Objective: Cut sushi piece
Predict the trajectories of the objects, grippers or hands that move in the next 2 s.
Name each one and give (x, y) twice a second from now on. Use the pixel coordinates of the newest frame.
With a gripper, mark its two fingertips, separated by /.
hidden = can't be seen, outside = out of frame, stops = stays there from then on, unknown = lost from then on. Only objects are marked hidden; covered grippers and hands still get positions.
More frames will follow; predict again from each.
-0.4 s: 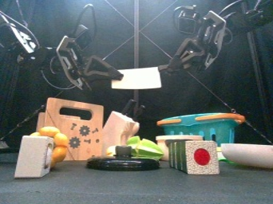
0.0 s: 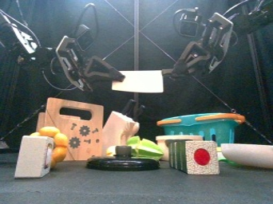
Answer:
toy cleaver with black handle: (141, 80) (165, 105) (175, 121) (175, 128) (174, 145)
left gripper: (124, 79)/(123, 78) (145, 102)/(144, 101) (154, 118)/(152, 116) (154, 125)/(153, 124) (154, 139)/(152, 138)
right gripper: (171, 76)/(169, 75) (205, 101)/(202, 99) (218, 117)/(215, 115) (219, 127)/(215, 125) (223, 148)/(219, 146)

